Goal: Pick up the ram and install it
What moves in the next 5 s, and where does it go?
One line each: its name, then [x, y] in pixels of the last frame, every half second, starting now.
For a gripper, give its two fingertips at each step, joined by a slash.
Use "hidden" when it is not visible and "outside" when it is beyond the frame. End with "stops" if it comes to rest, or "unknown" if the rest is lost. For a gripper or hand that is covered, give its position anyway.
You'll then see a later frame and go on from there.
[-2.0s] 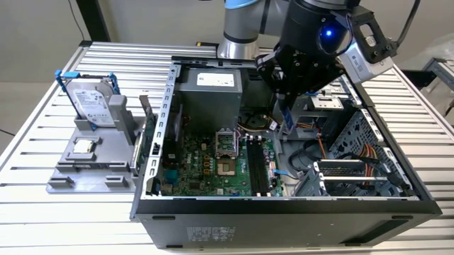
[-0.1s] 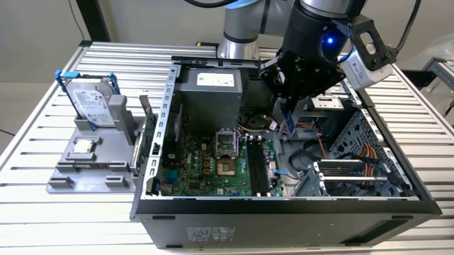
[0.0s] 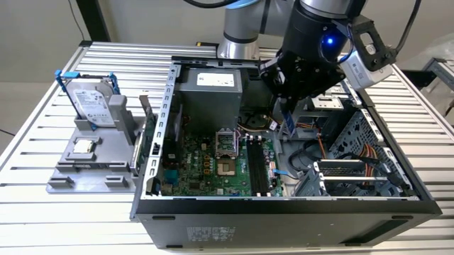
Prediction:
blue RAM stick: [288, 121] [288, 123] [288, 124] [289, 126] [289, 127] [289, 128] [289, 130] stops
gripper: [286, 110]/[286, 110] [286, 111]/[286, 111] [286, 113]/[286, 113] [287, 114]/[287, 114] [287, 116]/[287, 116] [287, 117]/[287, 117] [287, 118]/[287, 118] [286, 119]/[286, 119] stops

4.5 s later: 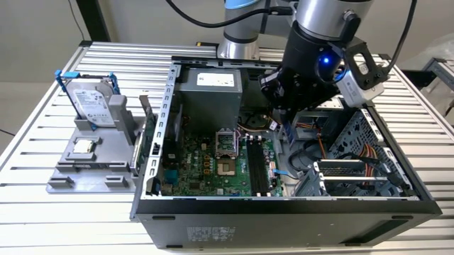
blue RAM stick: [288, 132] [288, 133] [287, 134] [287, 134] [287, 135] [287, 136] [286, 137] [286, 138] stops
gripper: [286, 120]/[286, 120] [286, 121]/[286, 121] [285, 122]/[285, 122] [285, 123]/[285, 123] [285, 124]/[285, 124] [285, 125]/[285, 125] [284, 125]/[284, 125] [284, 126]/[284, 126] [283, 128]/[283, 128] stops

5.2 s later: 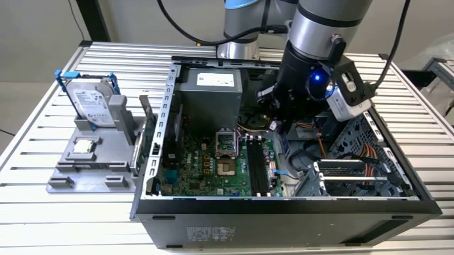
blue RAM stick: [284, 142] [284, 142] [284, 143] [283, 144] [283, 145] [282, 145] [282, 146] [281, 147] [280, 149] [279, 151] [278, 153]
gripper: [282, 130]/[282, 130] [282, 132]/[282, 132] [281, 132]/[281, 132] [281, 132]/[281, 132] [281, 133]/[281, 133] [281, 133]/[281, 133] [280, 134]/[280, 134] [280, 136]/[280, 136] [278, 138]/[278, 138] [277, 140]/[277, 140] [276, 141]/[276, 141]

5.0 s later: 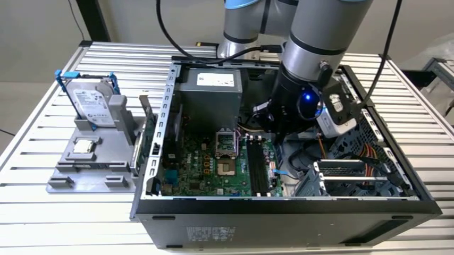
blue RAM stick: [278, 153] [277, 155] [276, 157] [275, 159] [275, 161] [274, 163] [274, 164] [274, 165] [274, 167] stops
gripper: [276, 141]/[276, 141] [276, 144]/[276, 144] [275, 146]/[275, 146] [274, 148]/[274, 148] [274, 150]/[274, 150] [273, 151]/[273, 151] [273, 153]/[273, 153] [273, 155]/[273, 155] [272, 157]/[272, 157] [273, 159]/[273, 159] [272, 161]/[272, 161]

